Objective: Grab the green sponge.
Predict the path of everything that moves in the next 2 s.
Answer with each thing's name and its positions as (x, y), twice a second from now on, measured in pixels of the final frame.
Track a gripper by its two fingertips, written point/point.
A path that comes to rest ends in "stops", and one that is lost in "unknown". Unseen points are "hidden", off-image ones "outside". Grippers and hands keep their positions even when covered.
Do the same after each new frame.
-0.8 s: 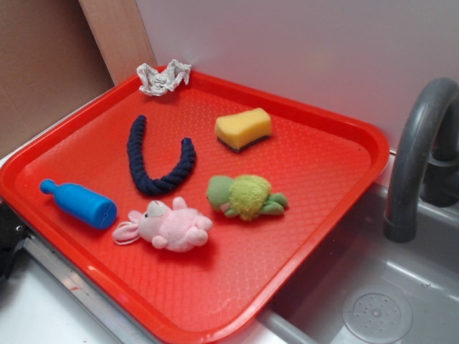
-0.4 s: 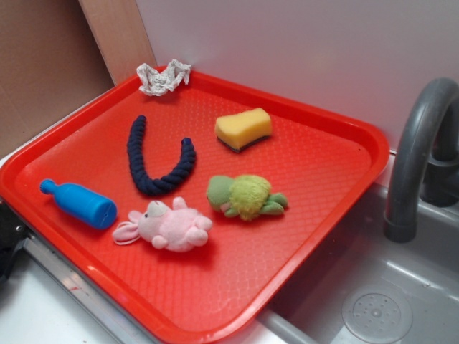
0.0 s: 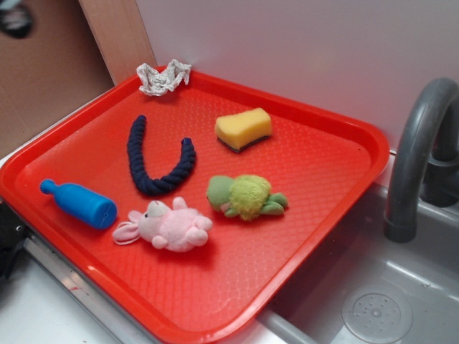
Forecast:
yellow sponge with dark green pad: (244, 130) (244, 130) (244, 130) (228, 120) (203, 103)
robot's right gripper: outside/(26, 35) (146, 76)/(180, 88) (205, 107)/(239, 119) (222, 115)/(253, 136) (219, 121)/(239, 137)

